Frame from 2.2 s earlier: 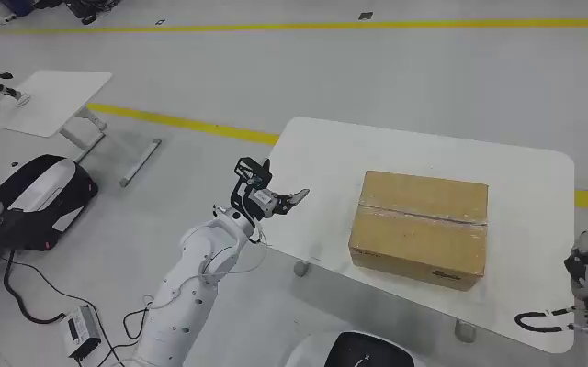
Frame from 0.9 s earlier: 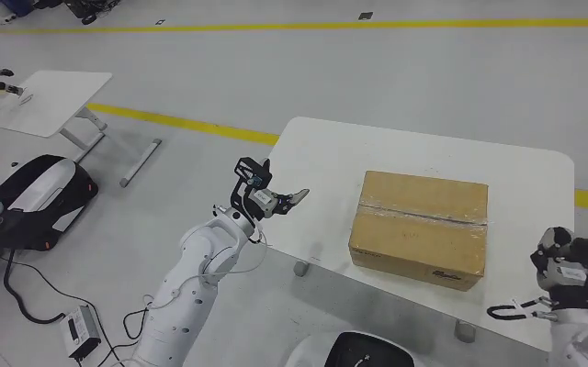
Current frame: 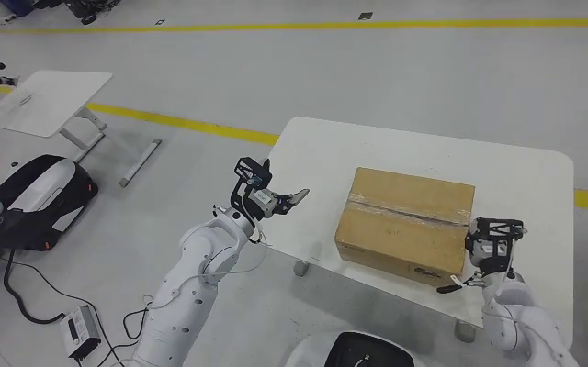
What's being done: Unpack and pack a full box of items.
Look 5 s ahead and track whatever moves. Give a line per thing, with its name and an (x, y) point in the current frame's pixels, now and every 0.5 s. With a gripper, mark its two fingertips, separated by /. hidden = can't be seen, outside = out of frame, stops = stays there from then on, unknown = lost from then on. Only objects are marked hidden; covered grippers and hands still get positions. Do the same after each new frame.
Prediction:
brown cardboard box: (405, 227) (375, 221) (375, 221) (375, 221) (366, 219) stops
clear packing tape strip: (408, 214) (377, 207) (377, 207) (377, 207) (367, 205) (365, 205) (365, 205) (365, 205) (365, 205) (365, 205) (358, 194)
robot's left gripper: (266, 160)/(310, 194) (266, 160)/(310, 194) (278, 160)/(322, 196) (307, 165)/(348, 211) (307, 165)/(348, 211) (352, 173)/(389, 228) (374, 189)/(406, 241) (376, 192)/(409, 244) (386, 185)/(413, 235) (388, 184)/(411, 228) (398, 202)/(398, 202)
robot's right gripper: (471, 220)/(471, 220) (435, 211)/(435, 210) (497, 214)/(497, 214) (463, 222)/(464, 222) (420, 215)/(420, 215) (483, 212)/(483, 212) (509, 221)/(510, 221) (504, 219)/(505, 219) (506, 218)/(507, 218) (508, 217)/(509, 217) (502, 216)/(503, 216)

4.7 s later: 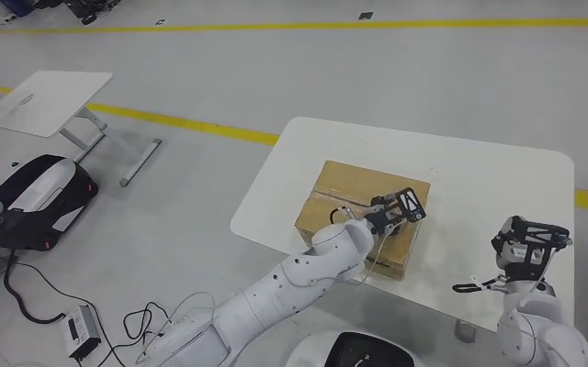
clear packing tape strip: (365, 205) (353, 187) (336, 176) (309, 174) (282, 173) (266, 173) (265, 181) (305, 190) hidden (306, 193) (306, 193)
robot's left gripper: (393, 190)/(408, 219) (392, 195)/(392, 195) (332, 152)/(333, 152) (269, 136)/(269, 137) (223, 136)/(265, 150) (190, 157)/(243, 163) (179, 158)/(232, 155) (188, 144)/(248, 151) (317, 161)/(362, 201) (361, 167)/(386, 214) (357, 165)/(375, 212)
robot's right gripper: (506, 217)/(507, 217) (497, 212)/(497, 212) (455, 196)/(456, 196) (415, 200)/(416, 200) (410, 202)/(411, 202) (408, 203)/(408, 203) (409, 205)/(409, 205) (432, 187)/(432, 187) (494, 190)/(494, 190) (514, 200)/(515, 200) (514, 200)/(515, 200)

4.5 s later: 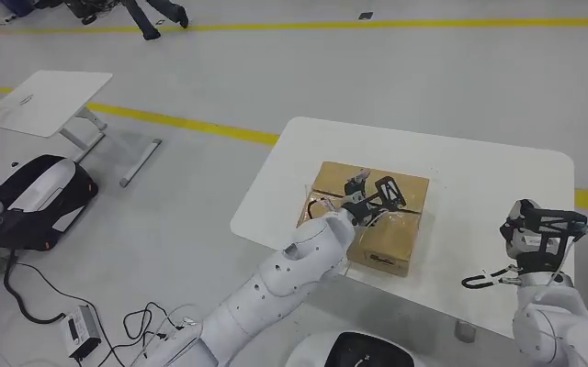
brown cardboard box: (364, 217) (364, 217) (364, 217) (368, 222) (376, 230) (383, 228) (386, 224) stops
clear packing tape strip: (306, 193) (306, 193) (306, 193) (309, 195) (314, 200) (317, 203) (317, 203) (317, 203) hidden hidden hidden
robot's left gripper: (361, 167)/(386, 214) (357, 165)/(375, 212) (358, 162)/(371, 203) (380, 180)/(380, 181) (393, 196)/(394, 197) (390, 132)/(411, 179) (385, 123)/(404, 168) (388, 126)/(409, 170) (389, 142)/(417, 192) (374, 179)/(401, 235) (379, 187)/(404, 245)
robot's right gripper: (514, 200)/(515, 200) (514, 200)/(515, 200) (512, 202)/(513, 202) (514, 201)/(515, 201) (517, 201)/(517, 201) (527, 201)/(528, 201) (534, 203)/(534, 203) (527, 201)/(528, 201) (527, 191)/(528, 191) (525, 197)/(526, 197) (514, 199)/(515, 199)

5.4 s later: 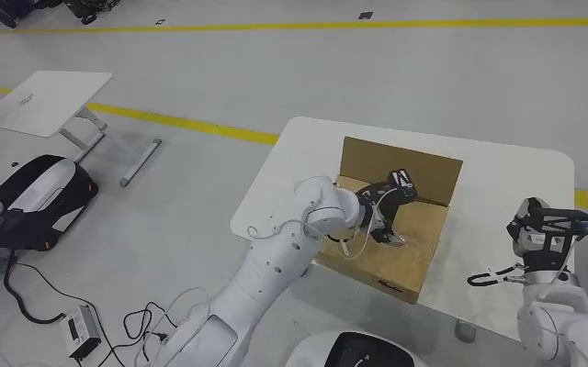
brown cardboard box: (387, 223) (387, 223) (387, 223) (386, 224) (380, 231) (376, 236) (376, 236) (376, 236) (380, 226) (392, 210) (397, 206)
robot's left gripper: (380, 197)/(402, 249) (388, 205)/(407, 257) (383, 211)/(402, 260) (383, 219)/(397, 268) (388, 235)/(391, 247) (385, 233)/(386, 234) (388, 209)/(401, 255) (374, 199)/(396, 247) (366, 193)/(392, 238) (368, 192)/(394, 237) (361, 193)/(389, 237)
robot's right gripper: (522, 199)/(523, 199) (522, 203)/(522, 203) (519, 204)/(520, 204) (514, 205)/(514, 205) (505, 199)/(505, 199) (467, 193)/(520, 193) (434, 193)/(474, 184) (410, 196)/(449, 183) (422, 188)/(424, 187) (441, 176)/(447, 175) (453, 189)/(507, 182)

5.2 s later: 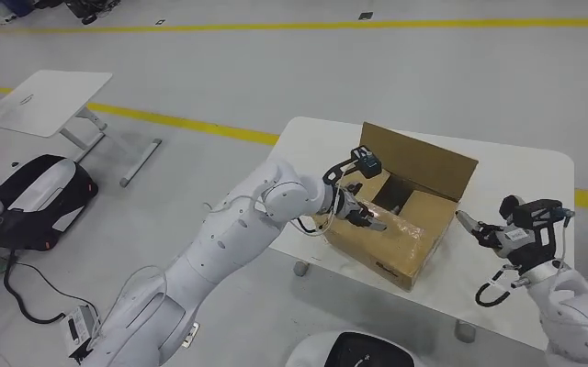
robot's left gripper: (356, 189)/(386, 231) (351, 183)/(385, 222) (351, 183)/(385, 222) (351, 183)/(385, 222) (351, 183)/(385, 222) (342, 183)/(374, 223) (348, 188)/(376, 234) (357, 194)/(380, 244) (359, 191)/(379, 244) (365, 210)/(375, 244) (369, 232)/(371, 237)
robot's right gripper: (452, 216)/(507, 200) (437, 243)/(488, 216) (413, 242)/(447, 218) (406, 245)/(438, 222) (405, 239)/(421, 225) (412, 231)/(412, 230) (419, 233)/(419, 233) (423, 237)/(423, 236) (421, 241)/(421, 240) (425, 233)/(426, 232) (431, 252)/(465, 206)

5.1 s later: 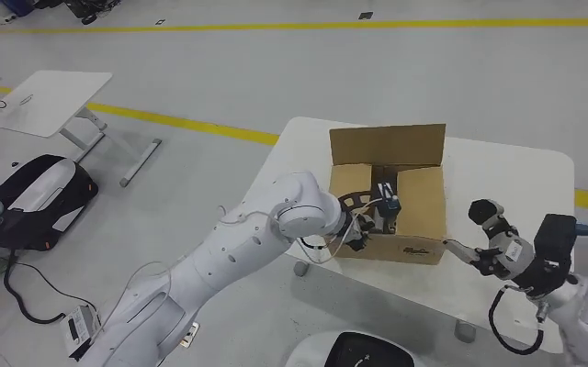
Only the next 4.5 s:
brown cardboard box: (389, 195) (388, 198) (388, 200) (388, 203) (387, 205) (386, 205) (374, 206) stops
robot's left gripper: (367, 229)/(372, 245) (358, 227)/(370, 284) (359, 225)/(372, 282) (358, 207)/(376, 262) (358, 200)/(383, 251) (363, 193)/(396, 237) (362, 192)/(397, 234) (346, 181)/(383, 221) (329, 181)/(362, 219) (327, 182)/(356, 219)
robot's right gripper: (443, 248)/(475, 202) (453, 206)/(466, 195) (414, 233)/(414, 233) (402, 250)/(402, 249) (419, 224)/(419, 223) (465, 215)/(465, 215) (424, 230)/(424, 230) (457, 215)/(457, 215) stops

